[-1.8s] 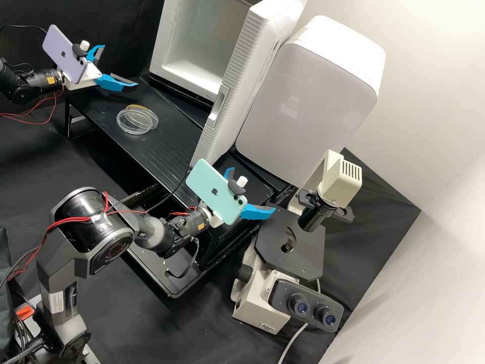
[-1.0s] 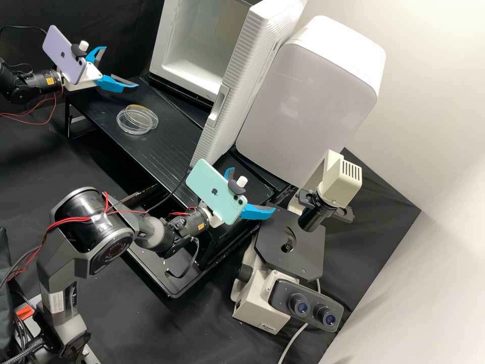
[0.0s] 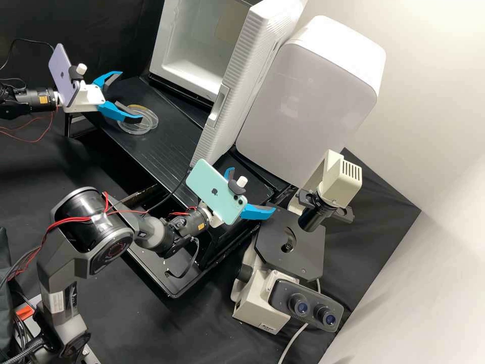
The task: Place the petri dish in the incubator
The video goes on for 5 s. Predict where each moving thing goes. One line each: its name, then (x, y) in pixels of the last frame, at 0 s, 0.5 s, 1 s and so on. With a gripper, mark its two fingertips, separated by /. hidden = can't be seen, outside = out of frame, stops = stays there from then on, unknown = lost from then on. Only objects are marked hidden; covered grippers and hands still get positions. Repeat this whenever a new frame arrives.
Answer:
robot's left gripper: (138, 118)/(116, 77) (139, 136)/(125, 92) (139, 136)/(126, 91) (150, 129)/(142, 85) (155, 148)/(154, 114) (154, 139)/(149, 114) (153, 137)/(147, 115) (147, 152)/(147, 130) (143, 151)/(144, 129) (132, 115)/(122, 87) (132, 116)/(118, 85)

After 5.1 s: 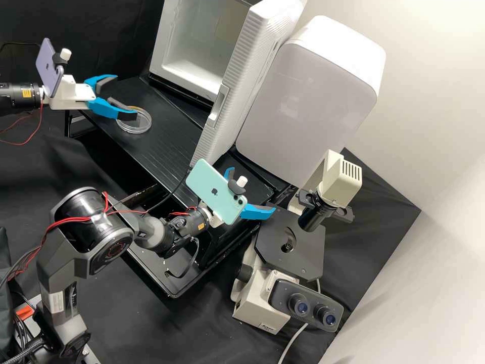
robot's left gripper: (131, 113)/(110, 81) (127, 124)/(101, 90) (126, 141)/(104, 107) (133, 140)/(111, 109) (141, 140)/(119, 109) (141, 138)/(119, 107) (142, 139)/(119, 107) (141, 135)/(128, 114) stops

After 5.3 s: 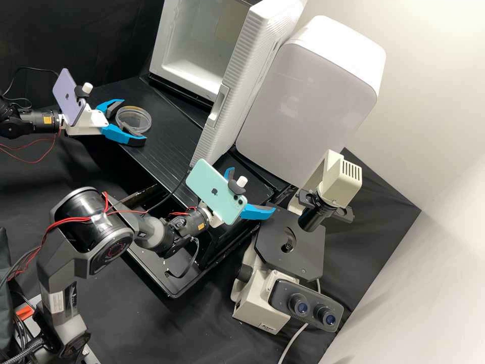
clear petri dish with lid: (133, 120) (133, 120) (133, 119) (133, 118) (133, 118) (135, 114) (138, 111) (140, 102) (151, 81) (169, 73) (186, 76)
robot's left gripper: (140, 132)/(130, 117) (140, 132)/(130, 117) (139, 131)/(129, 117) (139, 128)/(128, 114) (138, 127)/(127, 113) (138, 127)/(127, 113) (140, 122)/(129, 108) (142, 109)/(131, 95) (154, 89)/(141, 75) (175, 82)/(161, 67) (193, 84)/(178, 70)

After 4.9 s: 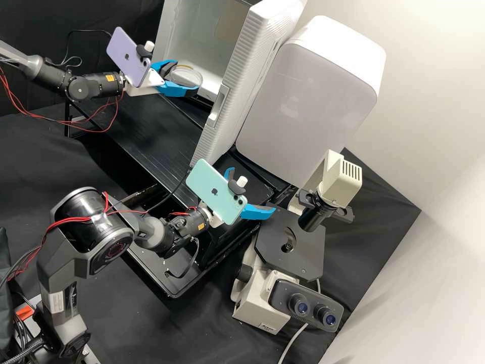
clear petri dish with lid: (184, 77) (191, 72) (192, 71) (198, 75) (199, 78) (199, 73) (203, 77) (206, 78) (206, 74) stops
robot's left gripper: (190, 84)/(176, 70) (200, 78)/(184, 65) (200, 77)/(183, 65) (212, 77)/(195, 63) (209, 85)/(193, 70) (206, 72)/(188, 60) (214, 85)/(196, 73) (218, 84)/(200, 72) (214, 77)/(196, 67) (224, 84)/(182, 61) (223, 85)/(182, 62)

